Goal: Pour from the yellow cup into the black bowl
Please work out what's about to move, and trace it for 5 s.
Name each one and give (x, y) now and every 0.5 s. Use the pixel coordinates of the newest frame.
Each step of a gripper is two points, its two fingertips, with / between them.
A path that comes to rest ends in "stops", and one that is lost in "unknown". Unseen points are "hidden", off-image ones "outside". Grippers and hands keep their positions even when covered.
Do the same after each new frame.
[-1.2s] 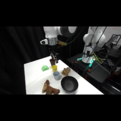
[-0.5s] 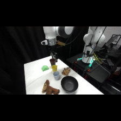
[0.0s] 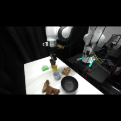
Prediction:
yellow cup: (55, 69) (55, 69) (55, 69) (55, 69) (54, 68) (53, 66) (53, 65) (56, 65) (65, 71) (75, 75) (80, 74)
gripper: (52, 60)/(55, 63) (54, 63)/(56, 67) (55, 66)/(57, 70) (55, 67)/(57, 70) (56, 69)/(56, 70) (55, 69)/(55, 69) (53, 65)/(53, 65) (57, 66)/(58, 66) (67, 71)/(68, 72) (78, 75)/(79, 75) (85, 72)/(86, 72)

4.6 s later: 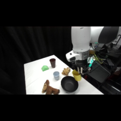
yellow cup: (77, 75) (81, 73) (82, 72) (81, 71) (75, 73) (66, 72) (58, 67) (55, 65) (53, 65) (54, 67) (54, 68)
gripper: (81, 75)/(81, 75) (85, 72)/(86, 72) (84, 69)/(84, 69) (83, 68)/(83, 68) (77, 73)/(77, 73) (69, 72)/(69, 72) (58, 64)/(58, 64) (53, 61)/(53, 61) (53, 65)/(54, 65) (54, 67)/(54, 68) (54, 69)/(54, 69)

